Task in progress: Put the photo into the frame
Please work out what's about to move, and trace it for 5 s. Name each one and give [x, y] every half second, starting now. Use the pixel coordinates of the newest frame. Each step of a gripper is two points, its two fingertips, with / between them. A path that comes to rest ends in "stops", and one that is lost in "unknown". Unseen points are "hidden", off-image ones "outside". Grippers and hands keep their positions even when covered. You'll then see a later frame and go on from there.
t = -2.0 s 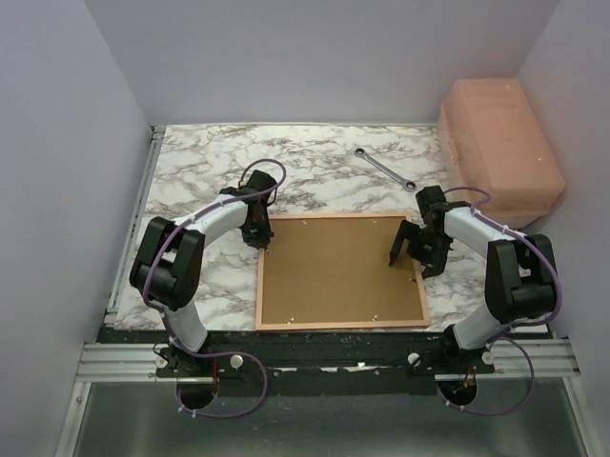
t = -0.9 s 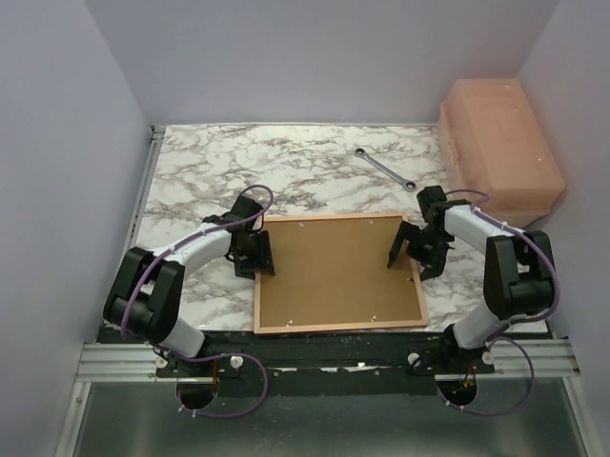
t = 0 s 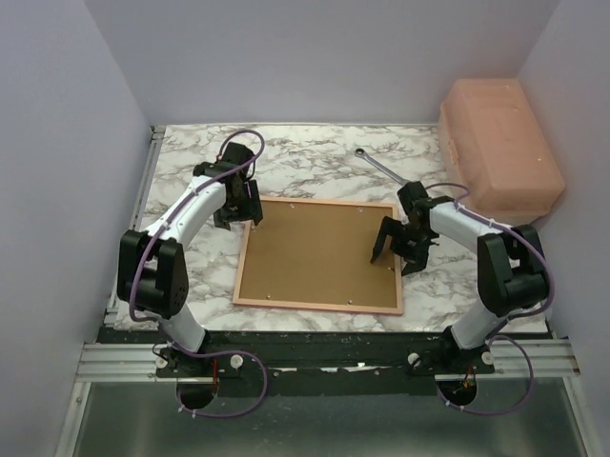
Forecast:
pink picture frame with photo: [319, 254] [318, 254] [326, 245] [333, 230] [329, 219] [325, 214] [324, 212] [317, 203] [308, 198] [300, 199] [299, 201]
robot's left gripper: [230, 227]/[254, 223] [269, 250]/[296, 253] [301, 254]/[325, 264] [316, 267]/[335, 288] [317, 249]/[333, 275] [317, 244]/[330, 269] [311, 239]/[320, 256] [307, 237]/[309, 244] [301, 227]/[304, 234] [291, 228]/[294, 235] [288, 230]/[292, 237]
robot's right gripper: [373, 260]/[402, 273] [379, 286]/[406, 301] [390, 301]/[394, 303] [394, 288]/[395, 289] [391, 272]/[392, 272] [389, 263]/[390, 264] [388, 260]/[389, 261] [375, 238]/[396, 250] [381, 205]/[407, 214] [391, 196]/[418, 176] [378, 223]/[387, 183]

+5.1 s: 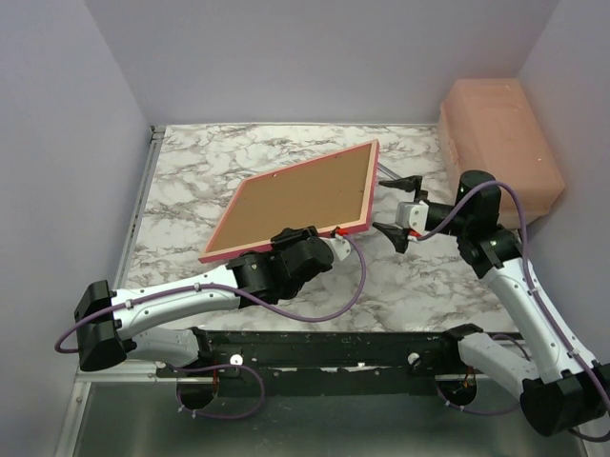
pink picture frame with photo: [298, 202] [298, 202] [297, 204] [295, 204] [288, 203] [291, 197] [301, 203] [300, 213] [297, 222] [292, 225] [291, 223]
robot's left gripper: [288, 231]/[292, 238] [288, 231]/[292, 238] [287, 228]/[291, 235] [284, 213]/[300, 235] [283, 178]/[316, 207] [280, 170]/[318, 194] [285, 205]/[317, 219] [283, 237]/[313, 243] [280, 244]/[309, 244] [275, 247]/[303, 246] [267, 249]/[296, 246]
robot's right gripper: [373, 223]/[379, 184] [348, 225]/[344, 196] [346, 217]/[345, 208] [348, 222]/[346, 213] [346, 217]/[346, 207] [345, 201]/[347, 193] [348, 204]/[352, 202] [358, 235]/[362, 236] [358, 245]/[366, 251] [346, 239]/[364, 253] [344, 234]/[365, 250]

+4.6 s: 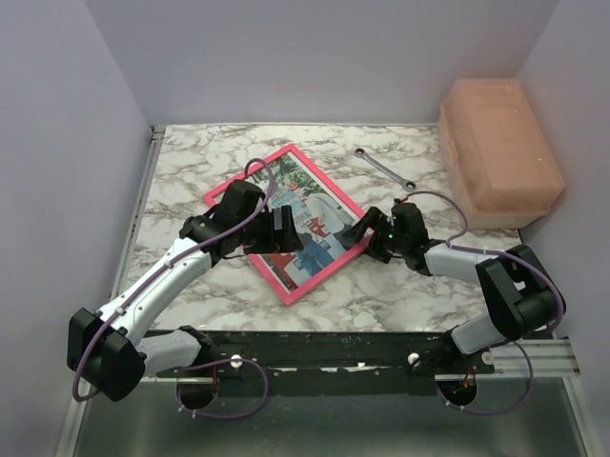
pink picture frame with photo: [291, 224] [291, 222] [291, 222] [291, 222] [291, 222] [291, 222] [292, 223] [298, 229] [310, 235] [321, 239] [322, 241]
robot's left gripper: [274, 248]/[302, 246] [265, 250]/[294, 246] [254, 254]/[283, 248] [245, 270]/[272, 260] [242, 270]/[262, 254] [244, 264]/[257, 251] [242, 250]/[255, 239] [246, 254]/[261, 245] [254, 256]/[270, 248] [261, 250]/[278, 244] [263, 250]/[281, 244]
robot's right gripper: [344, 237]/[364, 251] [344, 234]/[365, 250] [357, 241]/[382, 258] [370, 244]/[400, 252] [362, 210]/[389, 216] [349, 203]/[360, 207] [349, 208]/[357, 211] [353, 221]/[361, 223] [366, 242]/[373, 245] [372, 257]/[380, 261] [375, 265]/[382, 268]

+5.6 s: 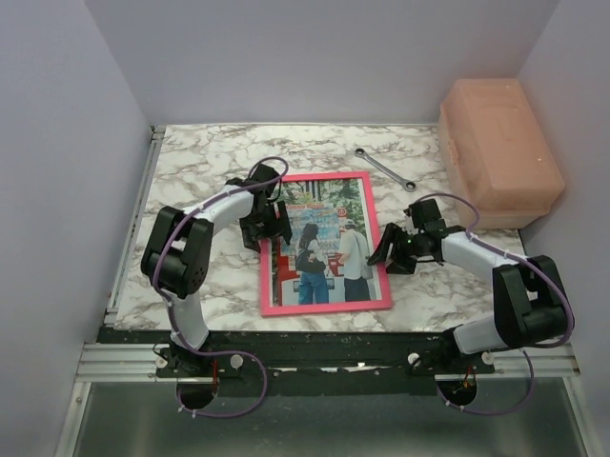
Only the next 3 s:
robot's left gripper: [263, 250]/[288, 243] [244, 225]/[273, 213] [219, 210]/[247, 197] [206, 211]/[236, 206] [202, 223]/[236, 227] [190, 221]/[225, 220] [186, 210]/[221, 209]
robot's right gripper: [369, 262]/[385, 271] [368, 245]/[393, 258] [376, 223]/[401, 235] [393, 198]/[419, 207] [413, 208]/[444, 215] [418, 221]/[448, 228] [416, 207]/[447, 214]

